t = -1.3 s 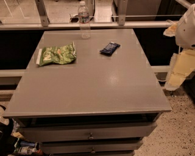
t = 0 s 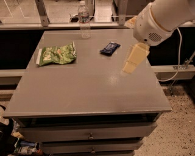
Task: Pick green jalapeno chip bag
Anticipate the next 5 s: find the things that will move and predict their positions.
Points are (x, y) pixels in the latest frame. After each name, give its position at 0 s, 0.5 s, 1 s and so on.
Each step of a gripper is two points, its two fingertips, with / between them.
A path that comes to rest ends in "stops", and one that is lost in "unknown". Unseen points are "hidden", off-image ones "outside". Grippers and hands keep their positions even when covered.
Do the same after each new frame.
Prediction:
robot gripper with yellow fingers: (124, 74)/(125, 24) (114, 68)/(117, 21) (104, 61)/(109, 17) (93, 56)/(101, 16) (82, 53)/(91, 19) (71, 52)/(80, 22) (65, 56)/(71, 27) (61, 60)/(67, 32) (59, 63)/(64, 37) (58, 66)/(62, 40) (57, 65)/(61, 45)

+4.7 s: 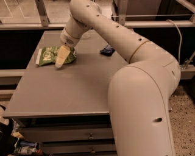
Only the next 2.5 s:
green jalapeno chip bag: (57, 55) (55, 56) (54, 56) (54, 55) (54, 53) (54, 52)
robot gripper with yellow fingers: (58, 67)/(62, 41) (57, 65)/(60, 47) (57, 62)/(58, 53) (57, 60)/(58, 52) (56, 57)/(57, 50) (56, 55)/(57, 49)

